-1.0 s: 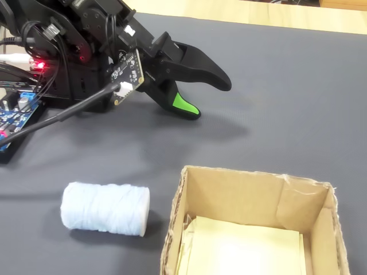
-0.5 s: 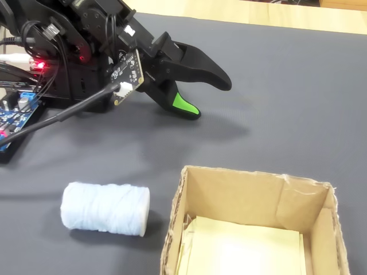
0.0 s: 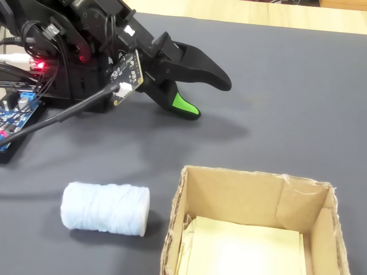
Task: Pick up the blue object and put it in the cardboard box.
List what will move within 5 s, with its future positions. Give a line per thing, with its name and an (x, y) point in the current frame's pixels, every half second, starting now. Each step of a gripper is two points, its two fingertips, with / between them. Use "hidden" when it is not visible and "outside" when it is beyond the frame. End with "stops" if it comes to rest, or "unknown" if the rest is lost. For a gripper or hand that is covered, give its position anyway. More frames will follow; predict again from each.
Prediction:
light blue spool of thread: (105, 209) (105, 209) (105, 209) (105, 209) (105, 209) (104, 209) (104, 206) (108, 200) (136, 208) (185, 230) (235, 252)
black robot gripper: (198, 116)/(228, 88) (196, 119)/(226, 93) (189, 129)/(214, 112) (173, 137)/(189, 136) (155, 154)/(159, 164) (138, 179)/(139, 198) (125, 195)/(124, 222) (130, 194)/(130, 221) (153, 186)/(160, 204) (190, 175)/(206, 174) (228, 163)/(252, 145)

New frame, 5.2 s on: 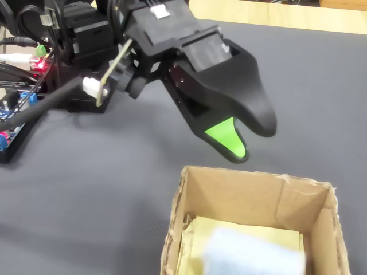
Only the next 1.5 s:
light blue spool of thread: (255, 261) (265, 249) (270, 245) (270, 245)
black robot gripper: (243, 159)/(270, 133) (241, 110)/(273, 77) (214, 107)/(248, 77) (197, 118)/(229, 89)

